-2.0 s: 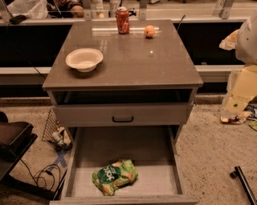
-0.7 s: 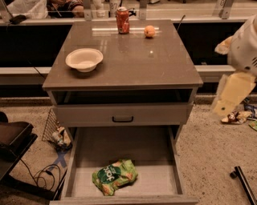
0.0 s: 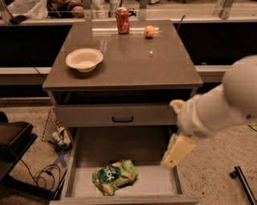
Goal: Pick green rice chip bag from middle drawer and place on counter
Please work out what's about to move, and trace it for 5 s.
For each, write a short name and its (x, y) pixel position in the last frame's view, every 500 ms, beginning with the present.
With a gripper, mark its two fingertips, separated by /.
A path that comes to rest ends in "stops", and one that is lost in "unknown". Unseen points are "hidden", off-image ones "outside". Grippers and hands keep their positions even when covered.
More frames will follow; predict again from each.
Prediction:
robot gripper with cream fingers: (170, 104)/(164, 165) (164, 109)/(154, 167) (157, 113)/(144, 167) (142, 119)/(130, 167) (132, 124)/(122, 168) (130, 129)/(127, 174) (131, 133)/(131, 178) (124, 137)/(127, 180) (118, 144)/(124, 185) (113, 151)/(120, 188) (112, 159)/(117, 187)

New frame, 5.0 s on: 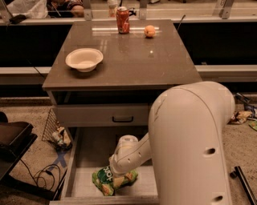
green rice chip bag: (115, 177) (115, 177) (114, 177) (114, 177) (113, 177) (115, 173) (122, 165) (127, 155) (131, 152) (134, 149) (142, 139)
robot gripper with cream fingers: (112, 159)/(117, 187) (113, 167)/(115, 182) (113, 171)/(114, 179) (112, 173)/(113, 179) (112, 172)/(113, 178) (116, 168)/(116, 175) (126, 161)/(126, 168) (130, 151)/(130, 159) (133, 148)/(133, 155) (135, 145)/(136, 153) (142, 136)/(142, 144)

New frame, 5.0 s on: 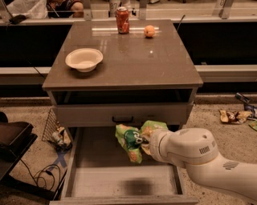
green rice chip bag: (142, 139) (144, 128) (147, 116) (146, 96) (145, 76) (146, 54) (153, 30) (166, 16) (173, 8) (171, 12) (169, 14)
robot gripper with cream fingers: (142, 136)/(142, 144) (143, 125)/(144, 133) (145, 113)/(145, 122) (143, 93)/(144, 102) (142, 73)/(142, 82) (143, 51)/(143, 61) (150, 25)/(149, 35) (163, 8)/(161, 17) (170, 0)/(167, 8) (171, 4)/(168, 14) (170, 5)/(167, 16)

